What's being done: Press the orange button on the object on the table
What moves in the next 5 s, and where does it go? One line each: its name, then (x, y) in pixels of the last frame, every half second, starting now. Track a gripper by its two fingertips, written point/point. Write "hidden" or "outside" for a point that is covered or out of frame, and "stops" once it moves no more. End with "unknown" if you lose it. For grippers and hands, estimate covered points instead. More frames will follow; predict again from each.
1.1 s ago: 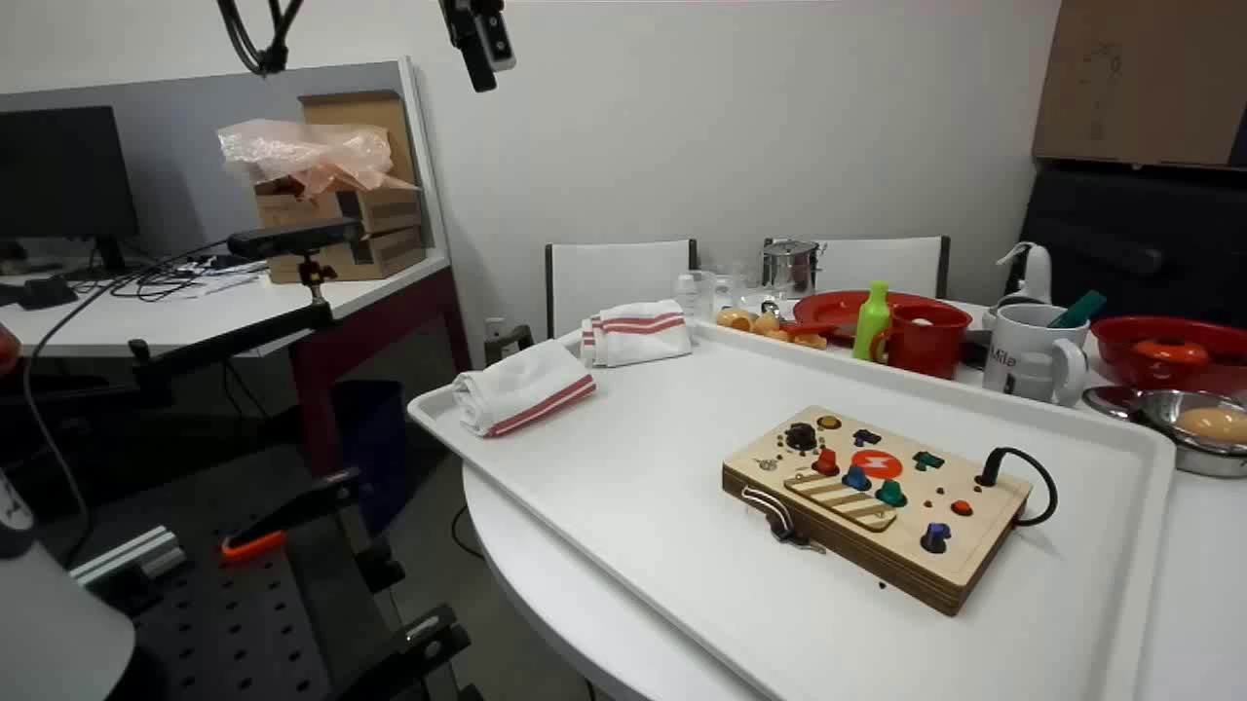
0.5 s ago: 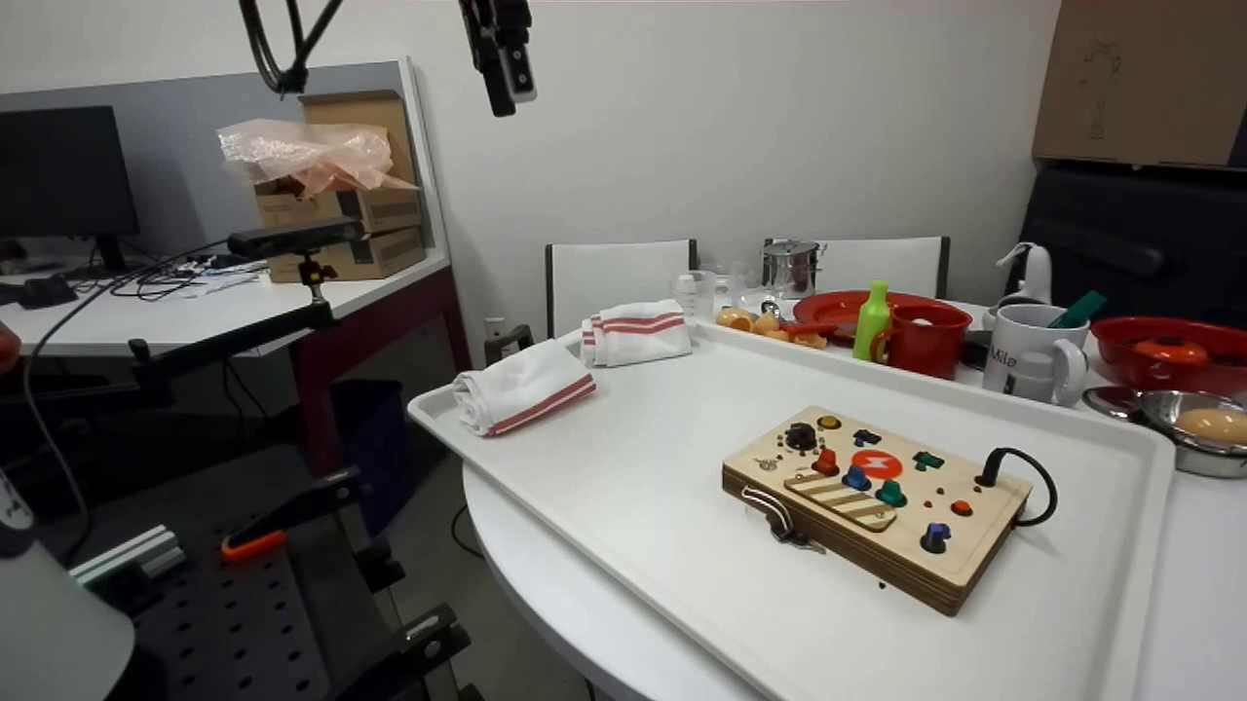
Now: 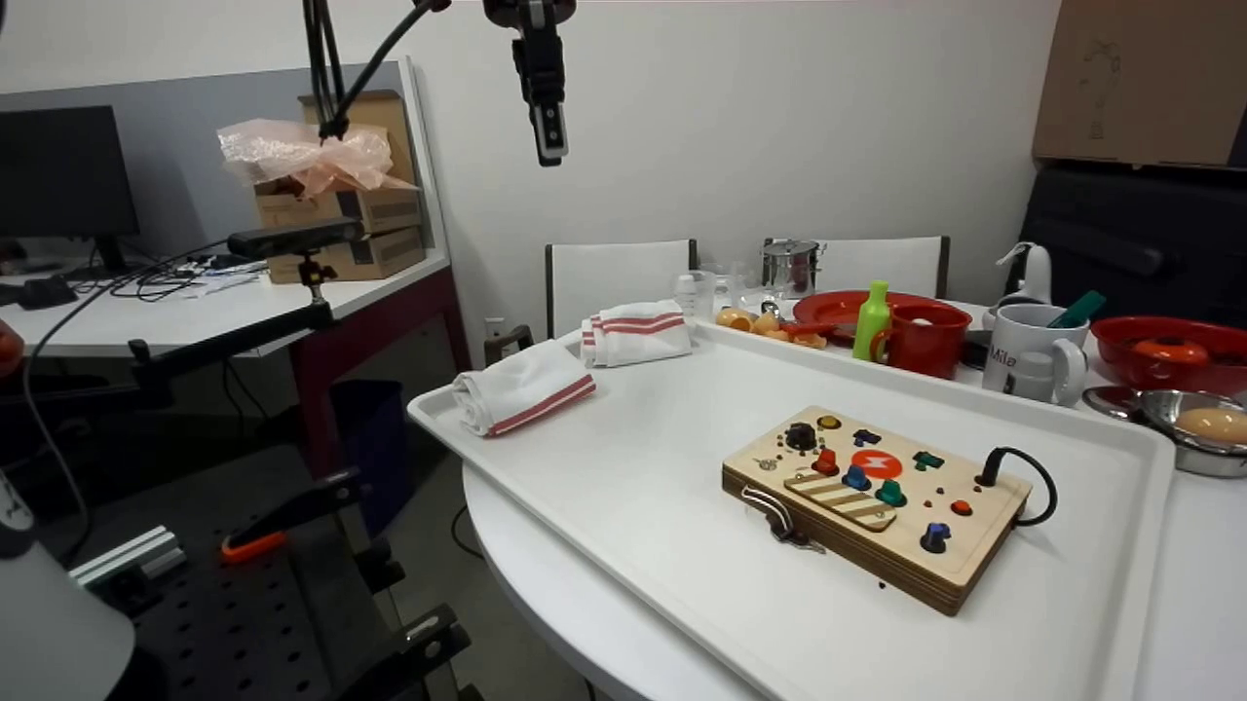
gripper: (557, 159)/(553, 167) (566, 166)/(552, 173) (667, 223)/(618, 219) (728, 287)/(678, 272) (741, 289)/(690, 272) (832, 337)/(771, 307) (911, 390)/(843, 351) (925, 389)/(856, 350) (948, 431)/(878, 380) (939, 455)/(905, 422) (961, 463)/(960, 462)

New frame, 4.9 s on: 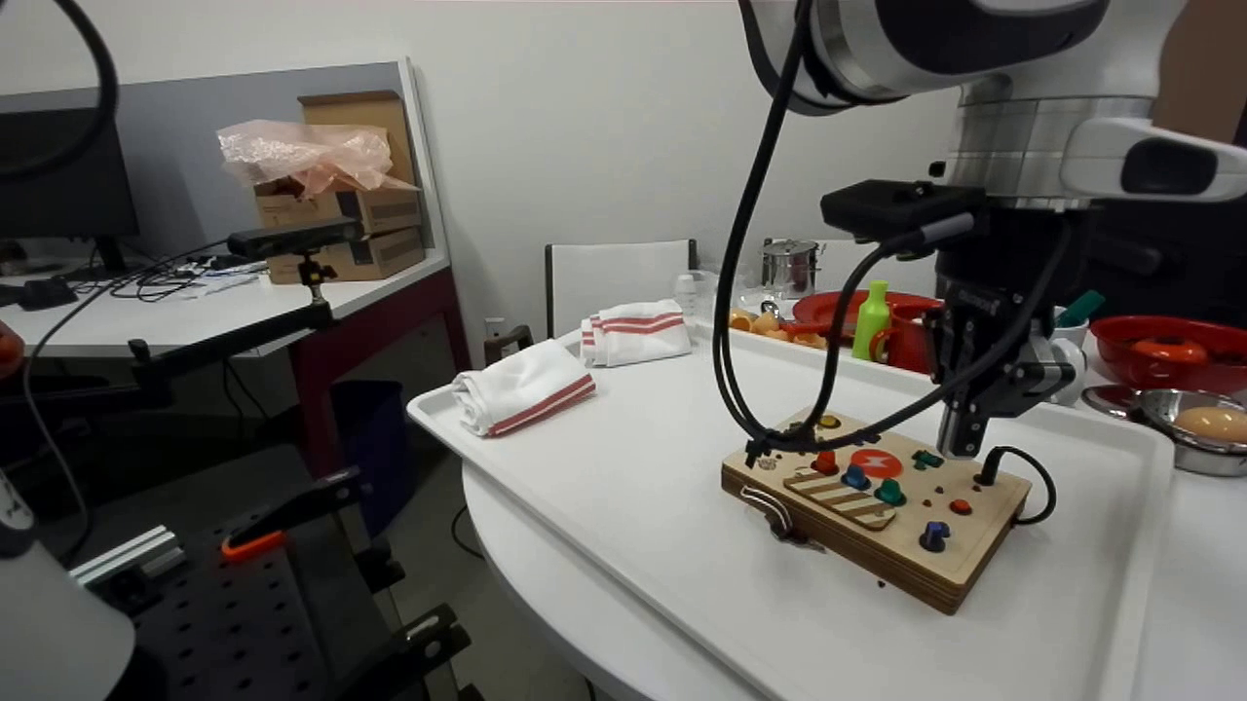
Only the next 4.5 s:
gripper: (956, 460)/(954, 458) (982, 485)/(981, 484) (993, 489)/(993, 488) (987, 494)/(987, 493) (982, 495)/(982, 494) (968, 506)/(968, 505) (962, 506)/(962, 505) (963, 510)/(962, 509) (988, 492)/(988, 492) (1004, 369)/(1004, 369)

